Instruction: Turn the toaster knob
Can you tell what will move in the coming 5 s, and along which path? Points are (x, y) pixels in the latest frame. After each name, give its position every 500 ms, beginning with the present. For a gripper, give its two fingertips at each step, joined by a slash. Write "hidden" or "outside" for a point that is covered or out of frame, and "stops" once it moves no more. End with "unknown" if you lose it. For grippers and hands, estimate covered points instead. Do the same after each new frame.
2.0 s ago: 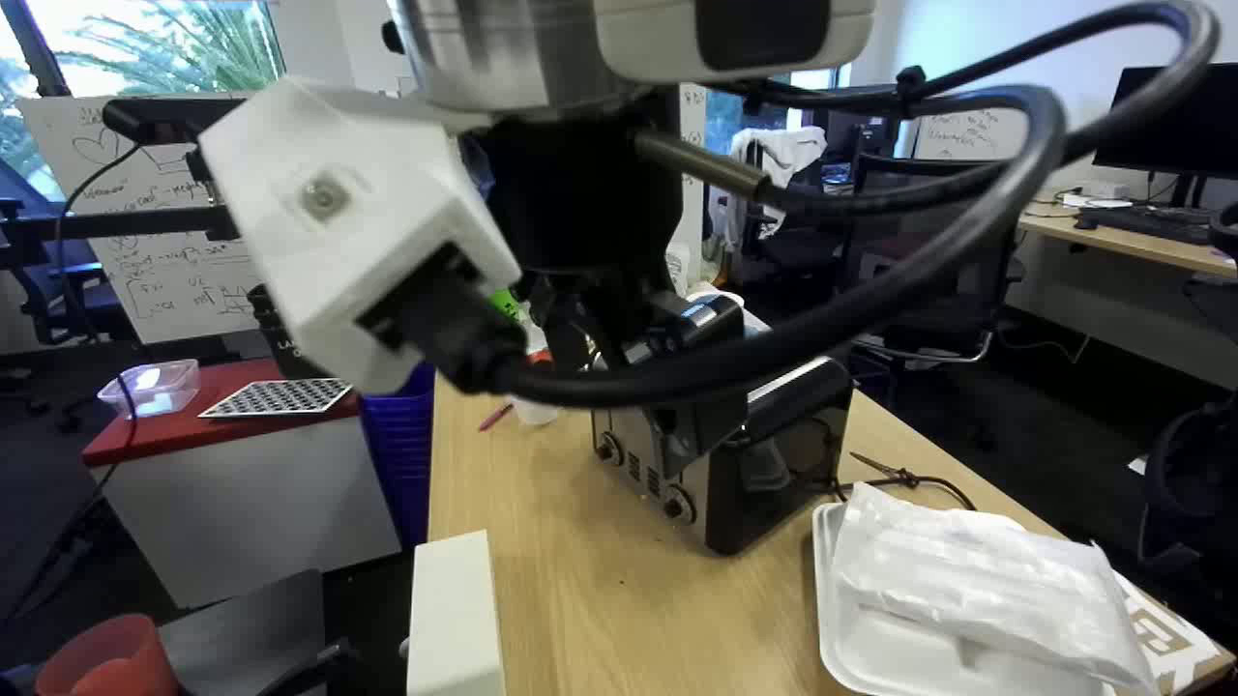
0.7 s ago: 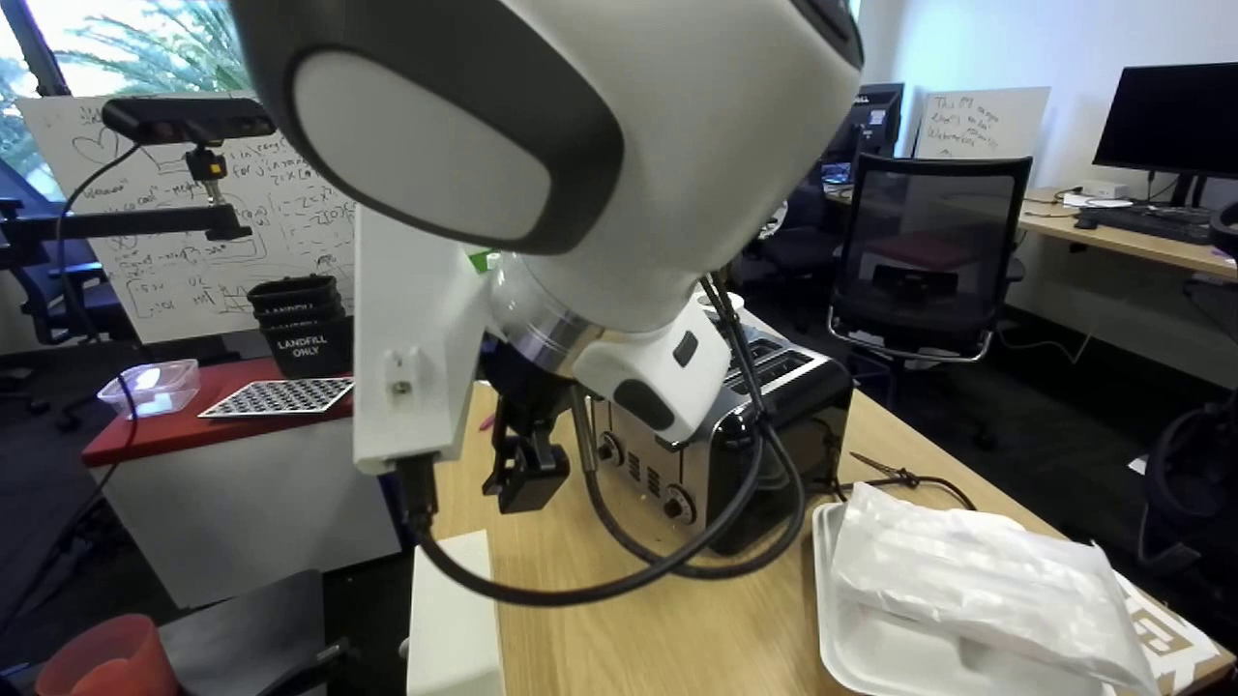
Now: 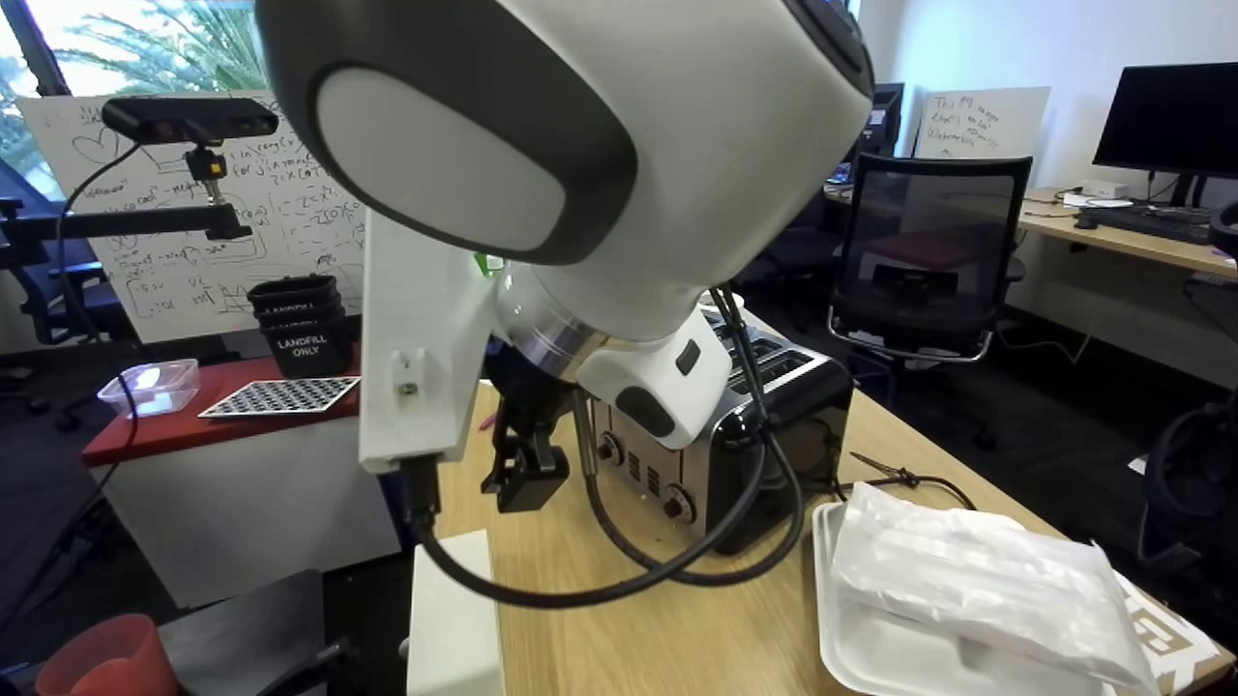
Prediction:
gripper: (497, 485)/(486, 383) (482, 481)/(505, 387) (457, 483)/(513, 404) (451, 479)/(511, 403) (442, 456)/(517, 400) (464, 434)/(546, 400) (464, 431)/(547, 398) (493, 443)/(575, 434) (527, 454)/(607, 464) (527, 455)/(606, 465) (543, 460)/(619, 477)

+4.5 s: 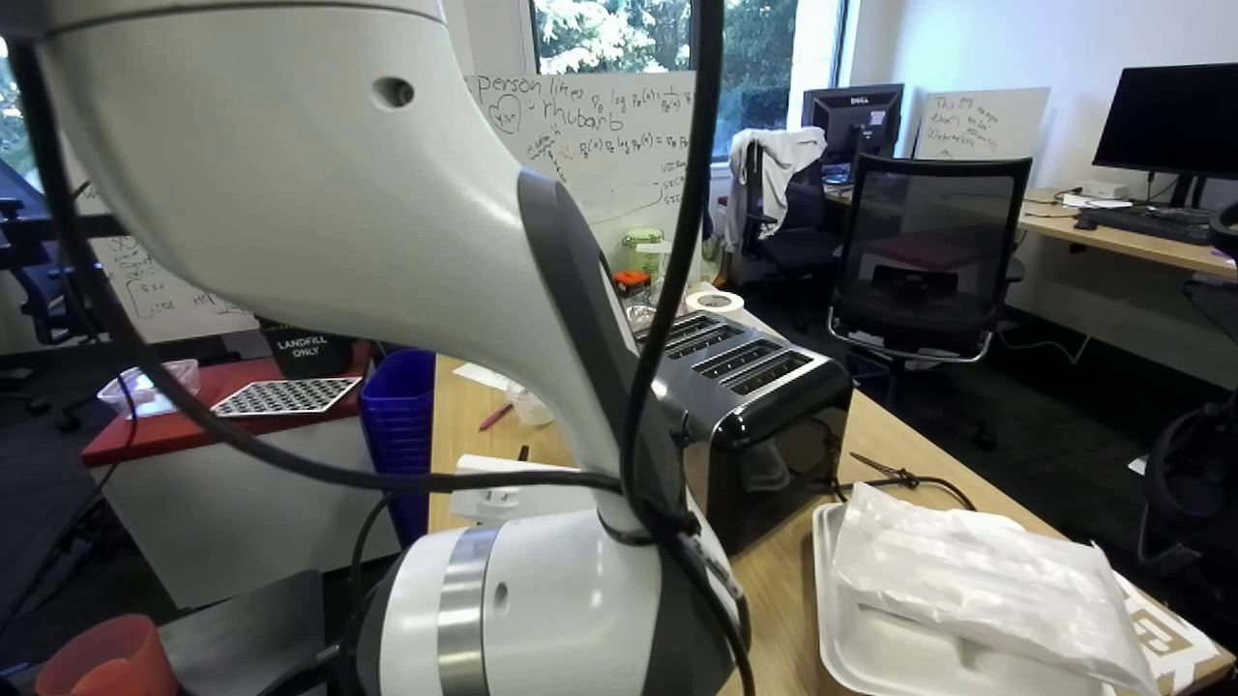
gripper: (527, 455)/(606, 464) (543, 459)/(620, 475) (534, 472)/(606, 496) (538, 472)/(610, 497) (550, 470)/(621, 498) (571, 474)/(633, 512) (575, 464)/(636, 502) (577, 464)/(637, 504) (625, 487)/(688, 538) (619, 479)/(680, 529) (615, 469)/(675, 516)

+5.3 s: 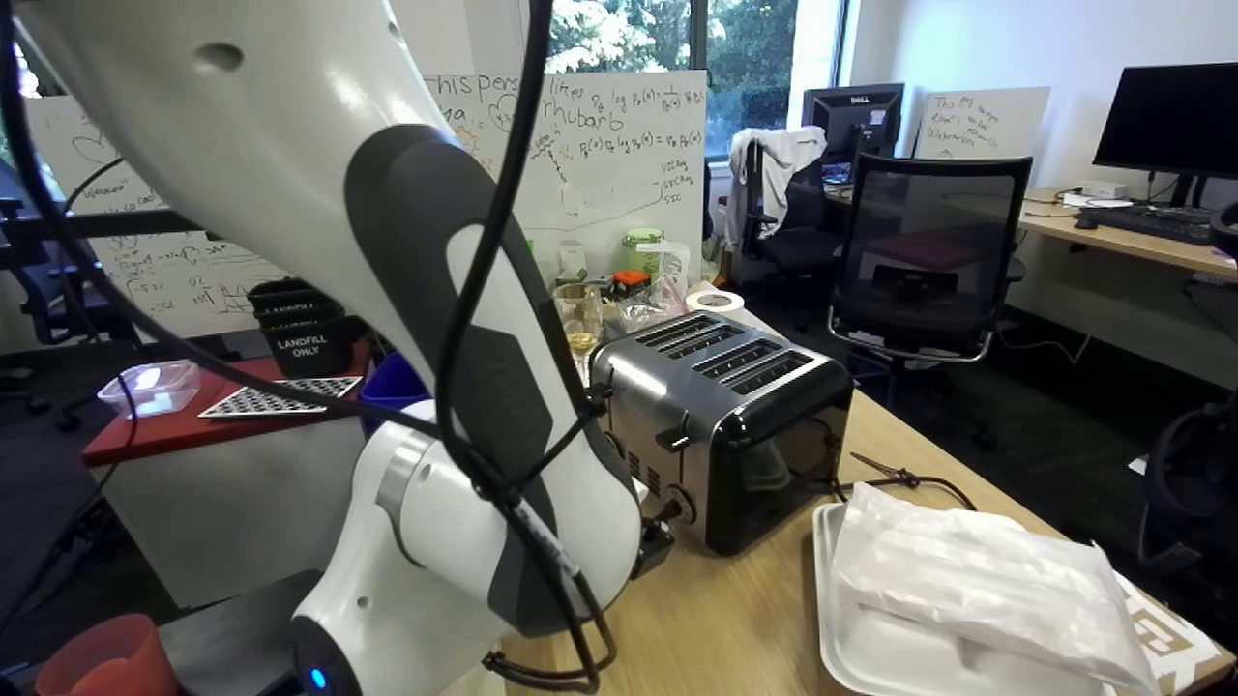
gripper: (602, 468)/(661, 512) (618, 486)/(676, 531) (629, 498)/(688, 544) (626, 477)/(682, 522) (627, 474)/(682, 518) (627, 475)/(683, 519) (652, 497)/(710, 546) (638, 489)/(697, 534) (628, 484)/(686, 525) (643, 484)/(702, 524) (649, 491)/(709, 531)

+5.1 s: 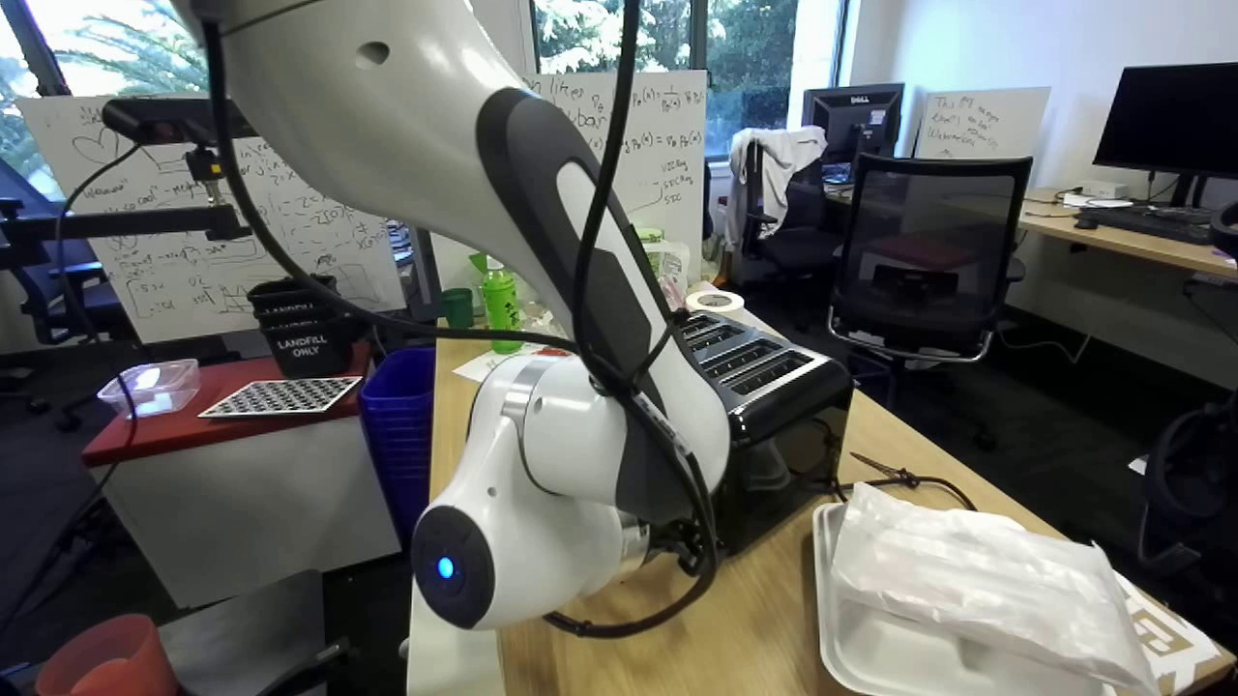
gripper: (649, 491)/(708, 532) (648, 490)/(697, 523) (662, 503)/(686, 519) (662, 503)/(681, 516) (669, 503)/(670, 504) (654, 491)/(679, 505) (634, 478)/(690, 508) (640, 488)/(691, 516) (662, 504)/(686, 516) (662, 507)/(670, 511) (631, 487)/(632, 488)

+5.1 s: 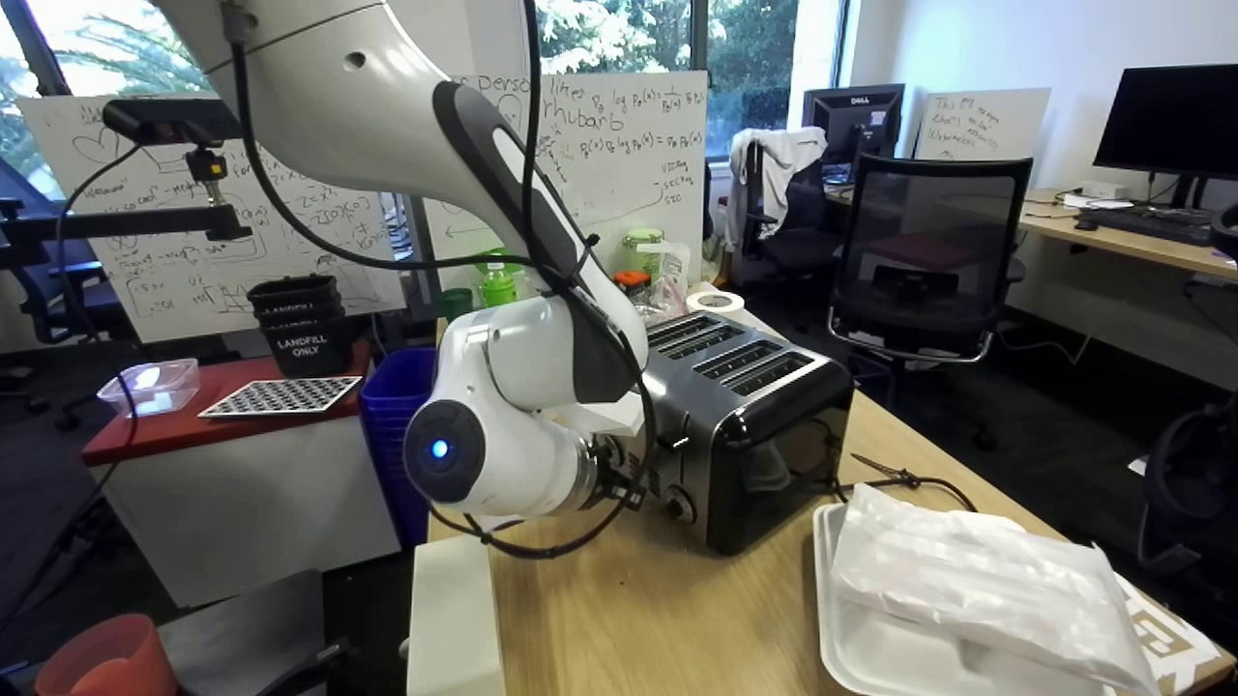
gripper: (619, 483)/(619, 484) (646, 504)/(648, 505) (653, 536)/(653, 536) (655, 540)/(655, 540) (654, 530)/(657, 532) (638, 519)/(661, 536) (637, 493)/(688, 530) (635, 478)/(690, 517) (634, 486)/(689, 525) (641, 490)/(685, 521) (661, 505)/(676, 516)

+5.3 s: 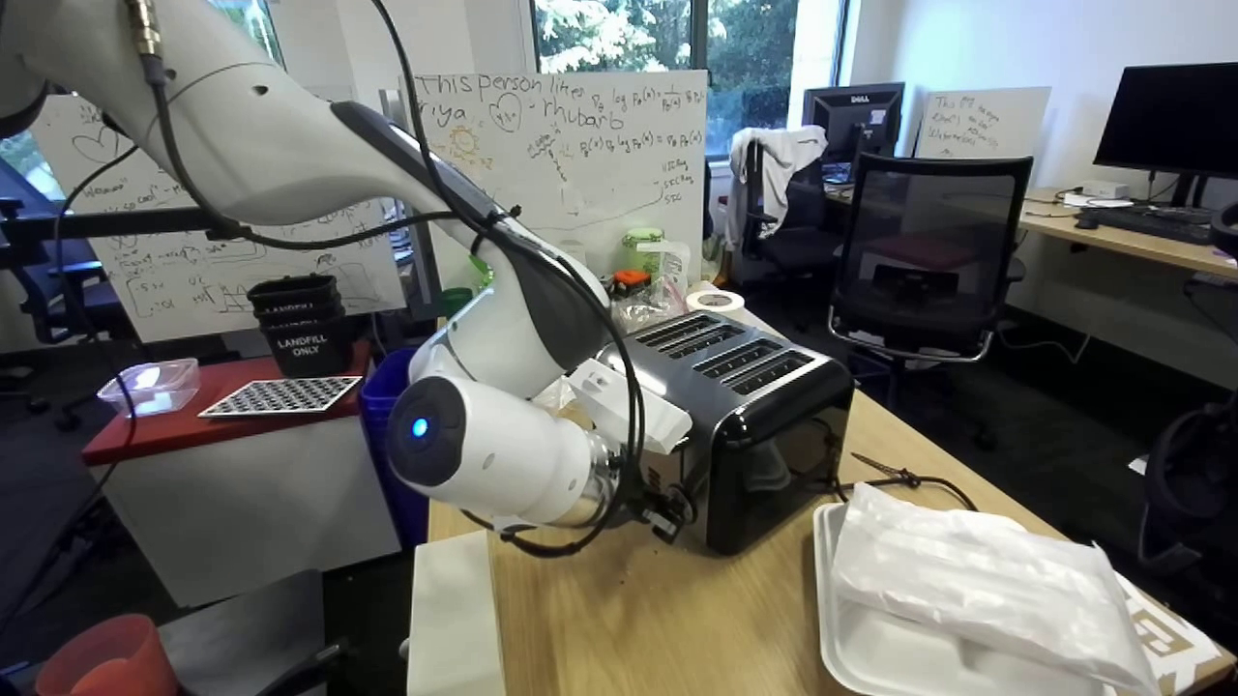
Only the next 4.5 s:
gripper: (663, 507)/(674, 514) (657, 496)/(657, 497) (654, 502)/(656, 503) (629, 489)/(659, 508) (612, 480)/(659, 509) (612, 480)/(659, 509) (609, 479)/(660, 511) (616, 493)/(668, 528) (635, 482)/(687, 517) (638, 497)/(687, 529)

